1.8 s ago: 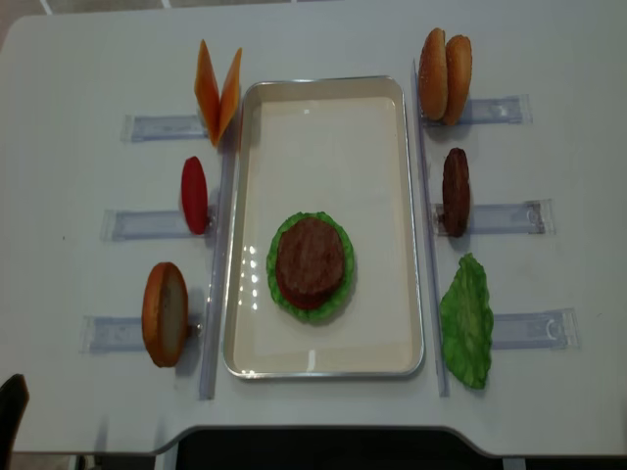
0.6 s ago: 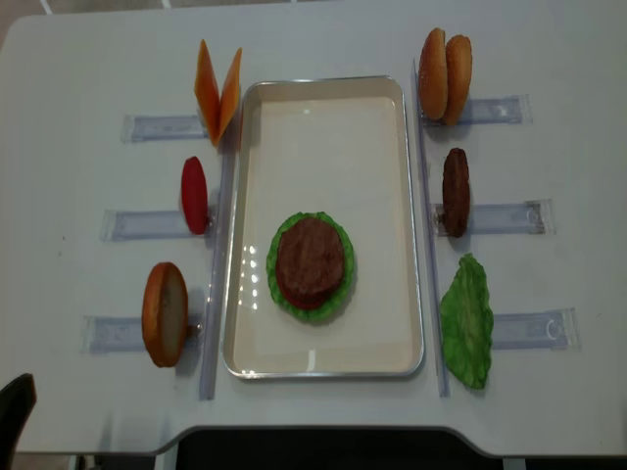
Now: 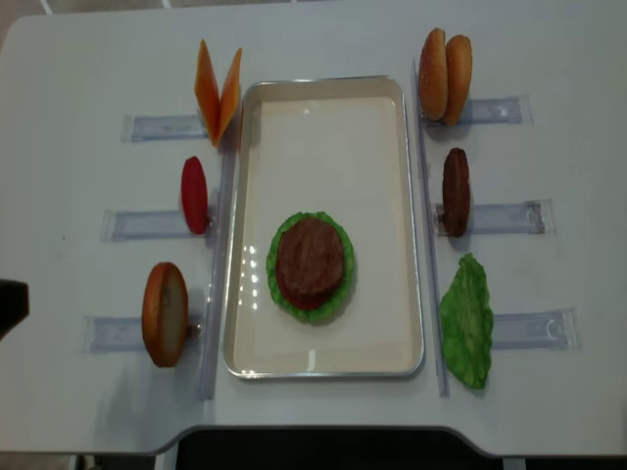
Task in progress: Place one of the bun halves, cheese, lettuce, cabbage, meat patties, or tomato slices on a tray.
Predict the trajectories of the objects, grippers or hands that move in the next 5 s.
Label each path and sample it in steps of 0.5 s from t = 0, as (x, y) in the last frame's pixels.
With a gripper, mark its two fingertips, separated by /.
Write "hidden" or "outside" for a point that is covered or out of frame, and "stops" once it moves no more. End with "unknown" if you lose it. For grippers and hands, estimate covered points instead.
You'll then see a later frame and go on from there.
black robot gripper: (0, 296)/(25, 290) (1, 224)/(64, 217) (25, 187)/(89, 180) (46, 125)/(108, 118) (73, 66)/(130, 59) (111, 51)/(162, 43) (151, 52)/(202, 47) (200, 59)/(252, 58) (205, 76)/(257, 76) (206, 91)/(257, 96) (202, 94)/(251, 100)

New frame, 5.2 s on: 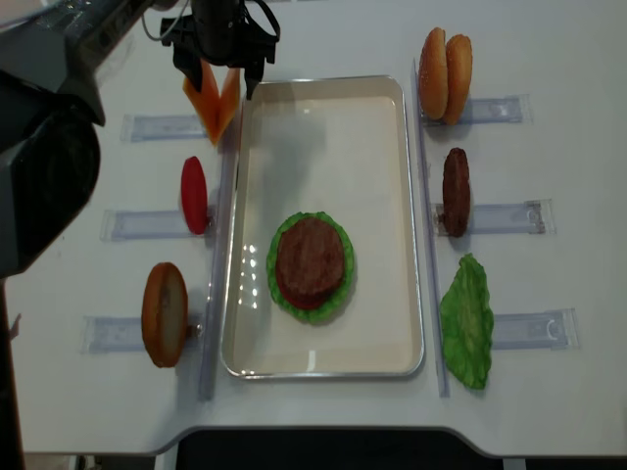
orange cheese slice: (229, 96) (225, 96) (222, 95) (223, 93) (245, 59) (287, 69) (317, 140) (324, 207) (313, 230) (314, 243) (314, 255)
black robot gripper: (199, 92)/(249, 99) (207, 90)/(235, 95) (214, 91)/(227, 94) (220, 88)/(228, 91) (242, 50)/(248, 49) (279, 61)/(284, 59) (307, 133)/(310, 133) (314, 202)/(313, 207) (303, 226)/(302, 231) (304, 238)/(303, 243) (305, 248)/(304, 253)

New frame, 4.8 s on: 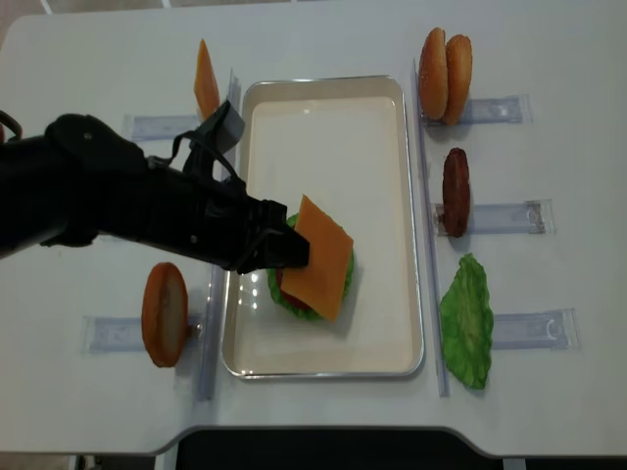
orange cheese slice: (317, 258) (312, 252) (311, 255) (310, 257) (309, 260) (309, 261) (307, 261) (303, 265) (300, 273) stops
black robot gripper: (309, 252)/(308, 257) (302, 244)/(301, 249) (301, 247)/(300, 252) (300, 250)/(299, 254) (300, 252)/(299, 257) (299, 253)/(298, 258) (297, 253)/(295, 259) (291, 245)/(286, 254) (291, 217)/(284, 226) (263, 163)/(258, 173) (155, 164)/(150, 175)

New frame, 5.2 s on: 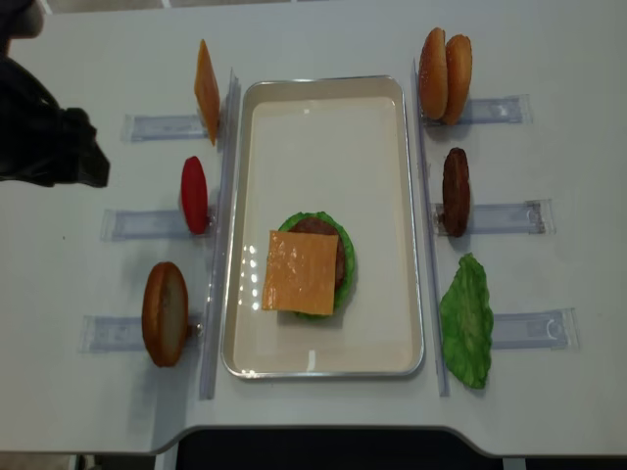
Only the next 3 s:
black robot gripper: (109, 170)/(104, 182) (97, 238)/(90, 257) (86, 306)/(75, 332) (74, 374)/(61, 406) (48, 377)/(47, 397) (22, 378)/(33, 384) (0, 378)/(21, 373)

